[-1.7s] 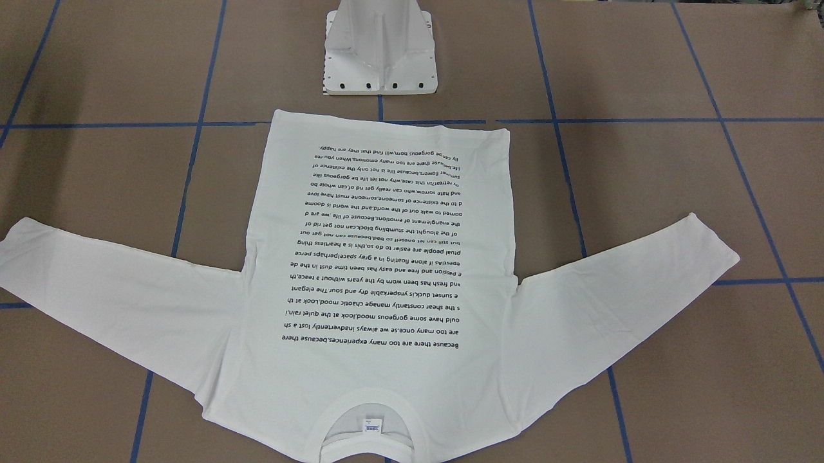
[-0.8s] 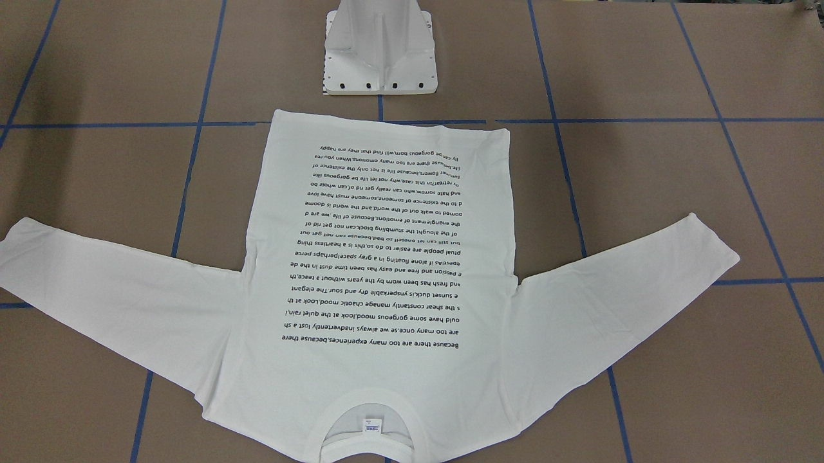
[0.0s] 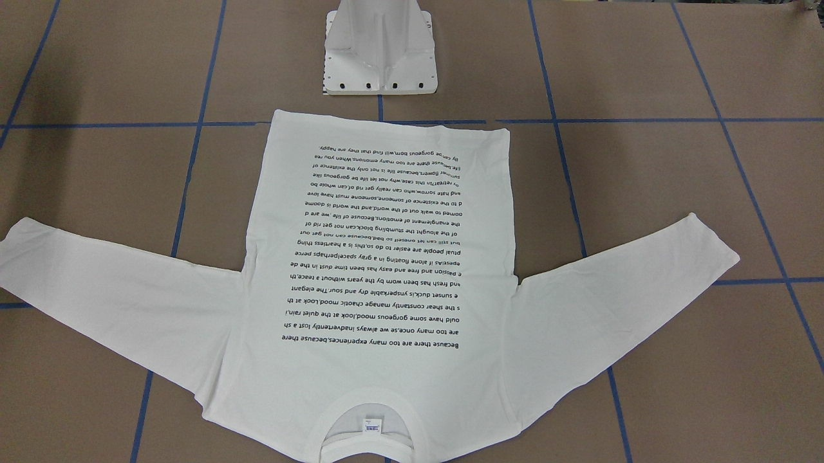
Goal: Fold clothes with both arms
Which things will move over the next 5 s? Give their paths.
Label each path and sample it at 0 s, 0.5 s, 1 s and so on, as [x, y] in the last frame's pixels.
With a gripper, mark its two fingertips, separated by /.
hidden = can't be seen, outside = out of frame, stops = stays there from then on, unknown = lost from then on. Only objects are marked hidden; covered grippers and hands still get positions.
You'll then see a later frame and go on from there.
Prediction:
white long-sleeve shirt with black text: [369, 293] [369, 293] [369, 293] [369, 293] [369, 293] [370, 293] [370, 293] [371, 293] [383, 294] [400, 295] [407, 295]
robot's right gripper: outside outside [1, 233]/outside [22, 234]/outside [30, 231]/outside [27, 231]/[11, 231] [23, 233]/[23, 233] [18, 235]/[17, 235] [105, 259]/[104, 259] [268, 278]/[267, 278] [431, 303]/[430, 303]

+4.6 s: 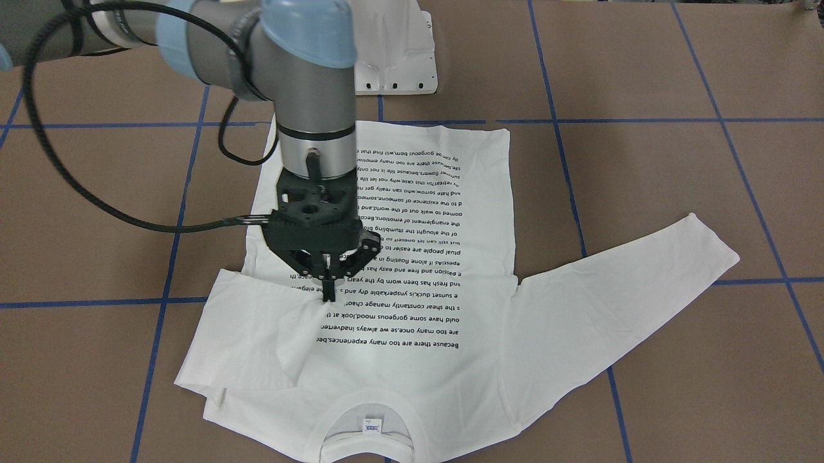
robot's left gripper: outside outside outside outside outside [823, 208]/[770, 190] [758, 220]/[714, 203] [730, 222]/[687, 205] [713, 223]/[683, 211] [703, 223]/[676, 211] [696, 223]/[683, 218]
robot's right gripper: [322, 295]/[321, 295] [447, 294]/[447, 294] [498, 271]/[491, 272] [501, 275]/[450, 272] [373, 297]/[307, 298] [125, 268]/[49, 287] [34, 237]/outside [29, 232]/outside stops

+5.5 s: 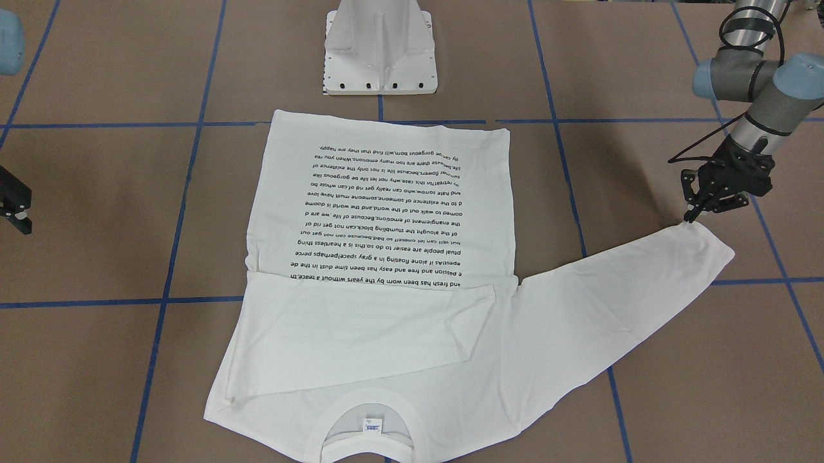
white long-sleeve shirt with black text: [415, 295] [412, 295] [405, 296] [396, 295] [389, 293] [383, 291] stops
robot's left gripper: [687, 221]/[686, 220] [690, 237]/[689, 237] [629, 287]/[628, 287] [475, 290]/[474, 290] [347, 249]/[346, 249] [313, 239]/[306, 235] [420, 272]/[378, 249] [618, 279]/[560, 246] [723, 247]/[660, 212] [730, 242]/[667, 208] [730, 231]/[666, 197]
robot's right gripper: [27, 231]/outside [27, 231]/outside [27, 232]/outside [27, 232]/outside [25, 233]/outside [25, 235]/outside [107, 242]/[36, 254] [225, 247]/[163, 253] [319, 270]/[262, 271] [356, 277]/[305, 273] [355, 285]/[312, 281]

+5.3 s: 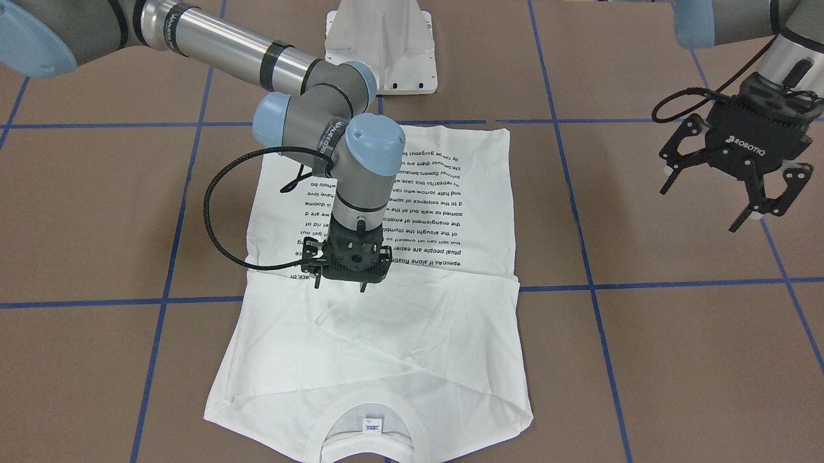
robot's left gripper: [730, 228]/[667, 194] [731, 231]/[668, 198] [733, 227]/[671, 195] [734, 226]/[672, 194] [733, 226]/[671, 194] [733, 226]/[671, 194] [731, 226]/[669, 194] [731, 226]/[669, 194] [731, 226]/[669, 194] [725, 224]/[663, 193] [650, 202]/[594, 177]
robot's right gripper: [359, 289]/[318, 285] [373, 280]/[338, 278] [367, 285]/[339, 283] [362, 290]/[336, 288] [360, 289]/[339, 288] [348, 289]/[348, 289] [326, 295]/[325, 295] [274, 282]/[273, 282] [258, 284]/[257, 284] [282, 275]/[244, 274] [288, 193]/[235, 194]

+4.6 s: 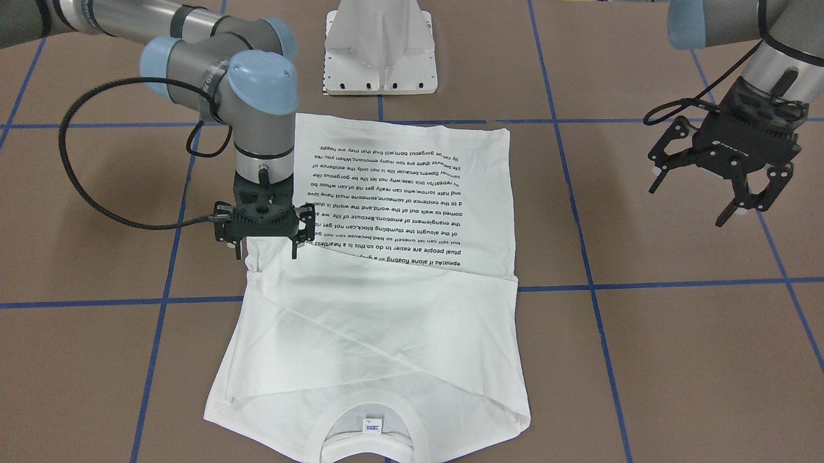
robot's left gripper: [716, 222]/[654, 192] [625, 189]/[572, 168] [551, 141]/[506, 128] [523, 125]/[483, 120] [516, 129]/[484, 126] [511, 134]/[479, 132] [508, 136]/[483, 135] [508, 138]/[486, 137] [502, 139]/[493, 139] [493, 130]/[492, 130] [486, 122]/[485, 121]
robot's right gripper: [289, 258]/[243, 258] [291, 174]/[240, 174] [303, 129]/[257, 128] [303, 125]/[258, 124] [304, 124]/[258, 124] [305, 124]/[259, 123] [305, 123]/[260, 123] [306, 123]/[260, 123] [306, 122]/[260, 122] [296, 121]/[252, 120] [284, 117]/[254, 115]

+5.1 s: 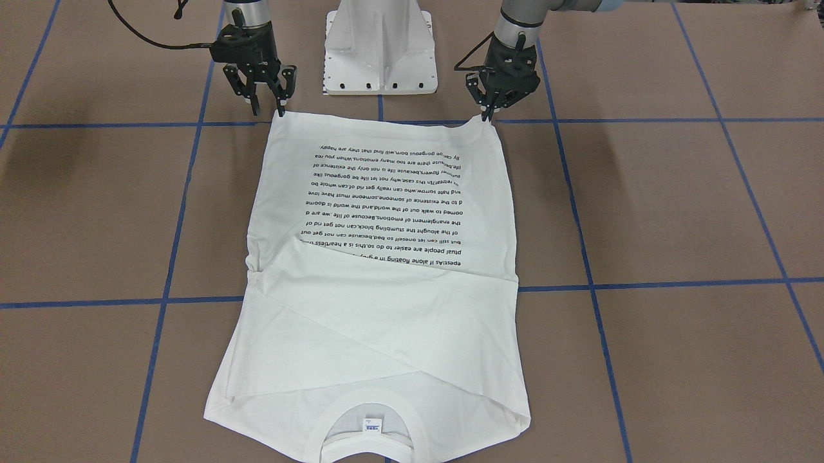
white long-sleeve shirt with black text: [379, 288] [379, 288] [379, 288] [379, 288] [382, 259] [386, 227] [389, 195] [395, 218] [398, 242] [398, 250] [399, 259]
robot's left gripper: [486, 121]/[485, 121] [485, 118]/[484, 118] [484, 117]/[483, 117] [485, 117]/[483, 116] [483, 105]/[481, 105] [491, 29]/[490, 29] [495, 32]/[493, 31] [538, 116]/[536, 116] [539, 203]/[537, 203] [528, 275]/[526, 275] [526, 296]/[524, 296]
robot's right gripper: [283, 117]/[256, 115] [285, 116]/[263, 115] [285, 117]/[265, 116] [280, 116]/[276, 116] [282, 110]/[282, 110] [248, 36]/[248, 36] [234, 30]/[234, 30] [232, 79]/[231, 79] [245, 186]/[245, 186] [251, 264]/[250, 264] [242, 287]/[242, 287]

